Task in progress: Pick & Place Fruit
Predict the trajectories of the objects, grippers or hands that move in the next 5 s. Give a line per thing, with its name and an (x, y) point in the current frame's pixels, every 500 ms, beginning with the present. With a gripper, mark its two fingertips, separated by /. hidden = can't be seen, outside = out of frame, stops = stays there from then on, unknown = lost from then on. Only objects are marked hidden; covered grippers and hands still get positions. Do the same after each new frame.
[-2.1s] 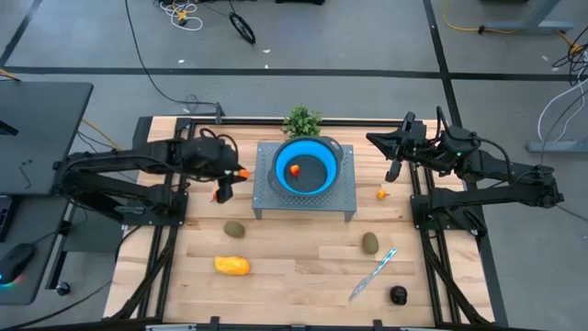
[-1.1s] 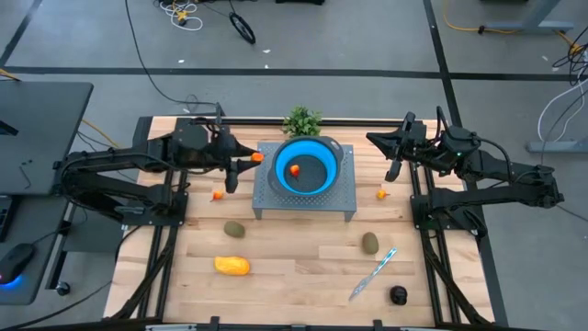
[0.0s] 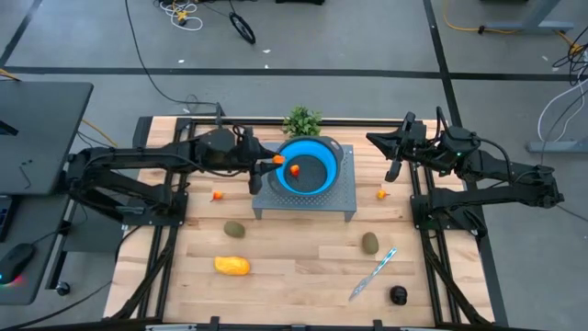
small orange fruit: (278, 159) (288, 153) (294, 154) (299, 156) (304, 158) (320, 174) stops
robot's left gripper: (280, 156)/(282, 164) (290, 150)/(292, 158) (291, 154)/(293, 162) (305, 155)/(307, 163) (304, 152)/(307, 163) (303, 147)/(308, 165) (303, 147)/(308, 164) (304, 153)/(306, 160) (305, 156)/(306, 158) (306, 161)/(306, 161) (306, 162)/(306, 162)

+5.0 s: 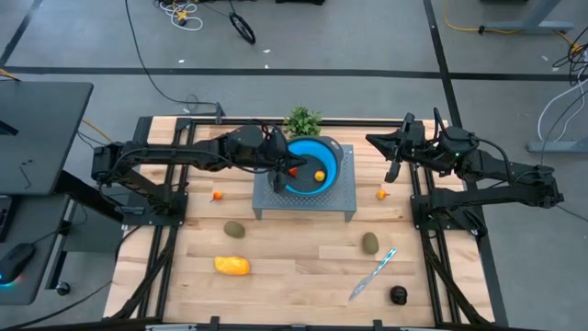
robot's left gripper: (306, 162)/(306, 162) (299, 158)/(299, 158) (296, 159)/(296, 159) (277, 147)/(277, 147) (275, 154)/(275, 154) (258, 161)/(258, 161) (240, 154)/(240, 154) stops
robot's right gripper: (367, 136)/(367, 136) (367, 136)/(367, 136) (367, 136)/(367, 136) (366, 138)/(366, 138) (366, 139)/(366, 139) (365, 141)/(365, 141) (370, 141)/(370, 141) (382, 145)/(382, 145) (382, 153)/(382, 153) (383, 147)/(383, 147) (385, 137)/(385, 137)

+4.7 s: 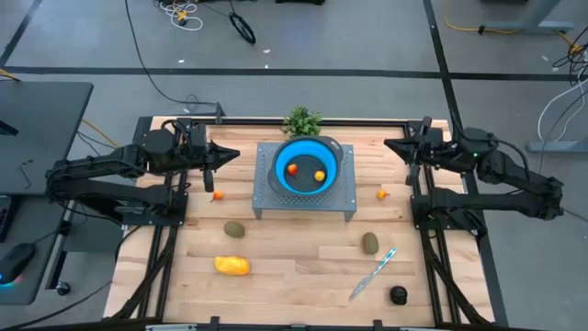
robot's right gripper: (384, 142)/(384, 142) (385, 139)/(385, 139) (384, 152)/(384, 152) (385, 160)/(385, 160) (381, 174)/(381, 174) (380, 176)/(380, 176) (377, 178)/(381, 175) (372, 185)/(382, 174) (372, 192)/(381, 181) (373, 196)/(382, 185) (372, 198)/(381, 186)

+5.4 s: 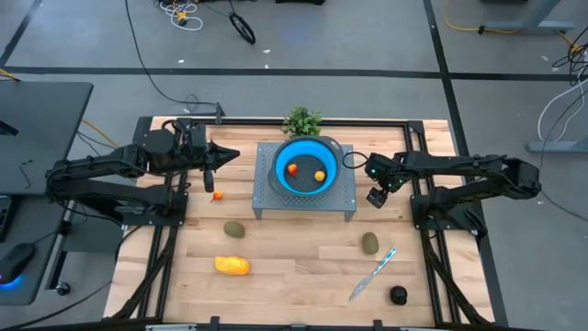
robot's right gripper: (374, 196)/(383, 185) (377, 196)/(386, 185) (376, 198)/(385, 187) (377, 199)/(386, 189) (378, 199)/(384, 192) (379, 199)/(384, 192) (378, 200)/(384, 193) (379, 196)/(385, 190) (383, 190)/(389, 183) (387, 190)/(392, 183) (396, 190)/(401, 182)

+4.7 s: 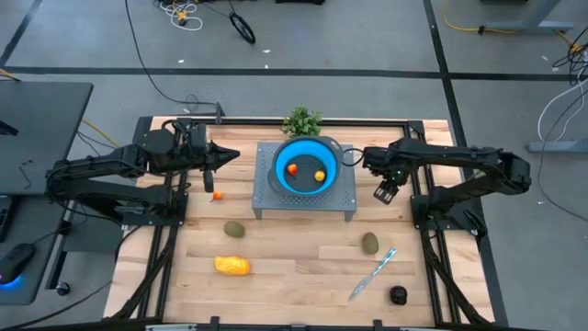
small yellow-orange fruit: hidden hidden hidden (383, 163) (373, 158) (357, 162) (345, 156) (340, 142) (336, 137) (322, 144) (313, 151)
robot's right gripper: (390, 190)/(395, 183) (397, 190)/(402, 182) (392, 183)/(397, 176) (381, 167)/(386, 159) (370, 164)/(374, 156) (350, 168)/(352, 158) (345, 167)/(346, 157) (336, 143)/(339, 132) (337, 140)/(340, 129) (322, 146)/(326, 135) (307, 158)/(310, 148)

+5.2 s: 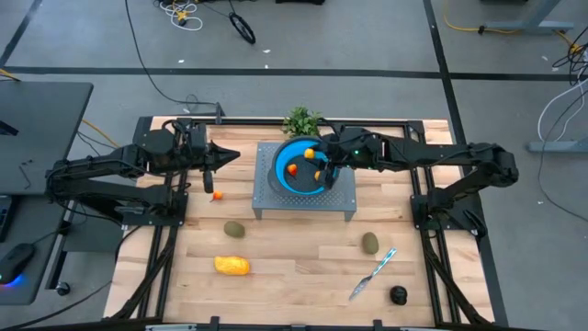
small yellow-orange fruit: (310, 154) (309, 154) (308, 162) (303, 167) stops
robot's left gripper: (240, 154)/(240, 154) (240, 154)/(240, 154) (240, 154)/(240, 154) (240, 154)/(240, 154) (240, 154)/(240, 154) (240, 154)/(240, 155) (239, 156)/(240, 156) (239, 156)/(240, 156) (239, 156)/(240, 156) (240, 156)/(240, 156) (236, 172)/(236, 172)
robot's right gripper: (306, 159)/(309, 149) (306, 159)/(309, 149) (305, 161)/(310, 147) (305, 161)/(311, 146) (313, 160)/(317, 145) (320, 164)/(320, 155) (345, 157)/(345, 153) (378, 152)/(378, 151) (398, 147)/(398, 147) (387, 157)/(387, 157) (383, 158)/(383, 158)

